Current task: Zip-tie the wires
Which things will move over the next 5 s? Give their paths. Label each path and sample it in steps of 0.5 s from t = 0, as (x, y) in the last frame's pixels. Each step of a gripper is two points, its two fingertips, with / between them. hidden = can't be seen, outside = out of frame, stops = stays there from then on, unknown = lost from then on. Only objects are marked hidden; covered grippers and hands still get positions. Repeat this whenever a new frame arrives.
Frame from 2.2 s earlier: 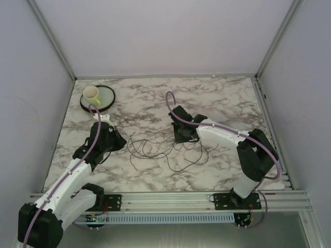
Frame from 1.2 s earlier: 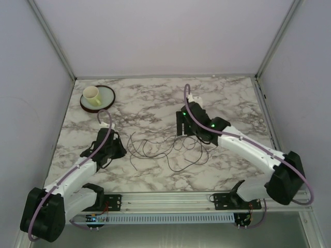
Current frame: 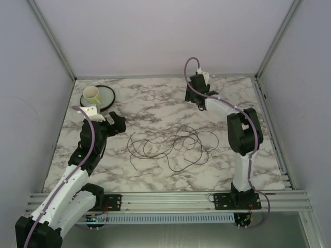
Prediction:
white zip tie: (185, 99) (185, 99) (185, 99) (185, 99) (185, 99) (185, 99) (184, 96) (182, 95) (179, 99) (179, 98) (177, 96)
robot's left gripper: (107, 121)/(124, 117) (110, 119)/(127, 115) (112, 120)/(129, 117) (112, 120)/(129, 116) (112, 120)/(129, 116) (112, 119)/(129, 116) (122, 115)/(137, 115) (146, 114)/(160, 116) (167, 99)/(178, 102) (177, 101)/(180, 101) (180, 97)/(180, 97)
robot's right gripper: (190, 97)/(201, 99) (186, 93)/(193, 93) (186, 94)/(190, 94) (186, 93)/(189, 93) (186, 93)/(187, 93) (186, 93)/(187, 93) (186, 92)/(186, 92) (181, 82)/(181, 82) (179, 85)/(179, 85) (178, 83)/(178, 83) (176, 78)/(182, 79)

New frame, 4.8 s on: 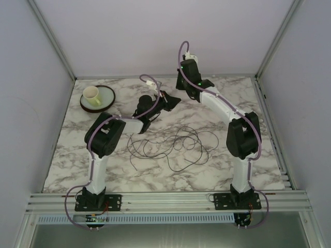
white zip tie: (179, 99) (173, 90) (172, 102) (172, 110) (173, 109) (175, 106) (176, 103) (174, 103) (172, 103) stops
robot's left gripper: (180, 99)/(180, 99) (176, 85)/(177, 85) (177, 97)/(177, 97) (177, 105)/(177, 106) (177, 107)/(177, 107) (179, 103)/(175, 108) (162, 90)/(165, 106) (155, 84)/(163, 95) (159, 85)/(166, 93) (165, 88)/(169, 93) (169, 90)/(170, 91)
robot's right gripper: (177, 83)/(178, 83) (187, 67)/(195, 68) (197, 92)/(204, 88) (187, 103)/(189, 96) (172, 96)/(173, 93) (174, 90)/(174, 90) (173, 92)/(173, 92) (167, 98)/(167, 97) (165, 97)/(165, 97) stops

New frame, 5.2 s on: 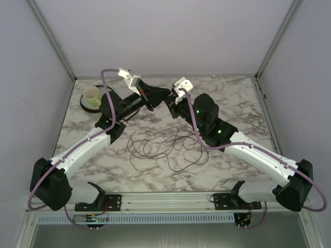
white zip tie: (171, 101) (165, 98) (170, 104) (173, 114) (174, 119) (176, 125) (176, 124) (171, 121) (167, 120) (165, 121) (165, 116)
robot's left gripper: (170, 90)/(170, 90) (166, 85)/(166, 85) (171, 98)/(171, 98) (175, 106)/(174, 107) (176, 106)/(176, 107) (177, 106)/(176, 107) (178, 95)/(176, 112) (154, 91)/(161, 108) (156, 94)/(161, 105) (161, 98)/(162, 100) (162, 98)/(162, 99)
robot's right gripper: (163, 98)/(164, 98) (178, 102)/(191, 92) (177, 112)/(182, 99) (172, 111)/(172, 102) (171, 118)/(167, 111) (168, 117)/(167, 115) (167, 115)/(167, 115) (166, 107)/(166, 107) (160, 109)/(160, 109) stops

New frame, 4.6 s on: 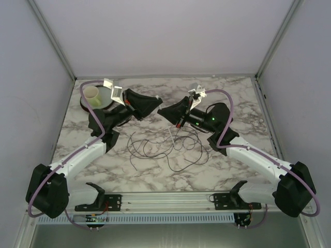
white zip tie: (165, 121) (165, 114) (162, 109) (163, 105) (164, 113) (163, 125) (164, 133) (165, 137) (167, 140) stops
robot's left gripper: (162, 99)/(162, 100) (163, 96)/(163, 96) (164, 90)/(164, 90) (165, 87)/(165, 88) (167, 93)/(167, 93) (165, 112)/(166, 112) (167, 122)/(167, 122) (169, 127)/(169, 128) (170, 130)/(170, 130) (169, 133)/(169, 133) (168, 133)/(168, 133)
robot's right gripper: (157, 111)/(157, 110) (157, 112)/(162, 104) (177, 116)/(194, 102) (181, 120)/(198, 107) (181, 121)/(198, 107) (177, 126)/(193, 111) (171, 143)/(183, 125) (165, 167)/(168, 151) (169, 172)/(170, 156) (169, 156)/(173, 141) (170, 147)/(176, 136)

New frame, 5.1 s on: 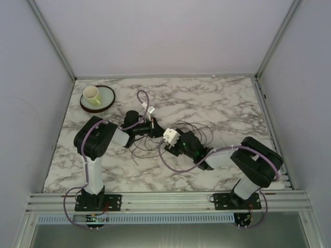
robot's right gripper: (169, 145)/(175, 135) (169, 148)/(177, 134) (170, 157)/(172, 148) (167, 157)/(168, 149) (163, 153)/(163, 145) (166, 149)/(165, 141) (164, 147)/(164, 139) (162, 156)/(161, 146) (161, 158)/(161, 147) (163, 159)/(163, 144) (163, 154)/(164, 140)

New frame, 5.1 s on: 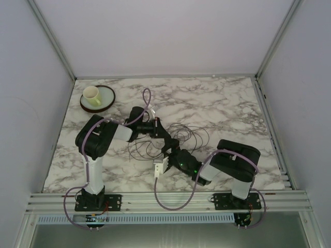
robot's left gripper: (171, 137)/(171, 137) (173, 136)/(173, 136) (174, 135)/(174, 135) (175, 135)/(175, 135) (176, 133)/(176, 133) (176, 132)/(177, 132) (176, 132)/(176, 132) (176, 132)/(176, 132) (176, 133)/(176, 133) (176, 131)/(176, 131) (173, 131)/(173, 131)
robot's right gripper: (164, 152)/(164, 138) (167, 148)/(167, 134) (161, 153)/(161, 139) (159, 156)/(158, 142) (158, 156)/(158, 143) (158, 157)/(158, 144) (157, 160)/(157, 146) (159, 159)/(158, 153) (159, 158)/(159, 158) (159, 152)/(159, 151) (166, 148)/(166, 148)

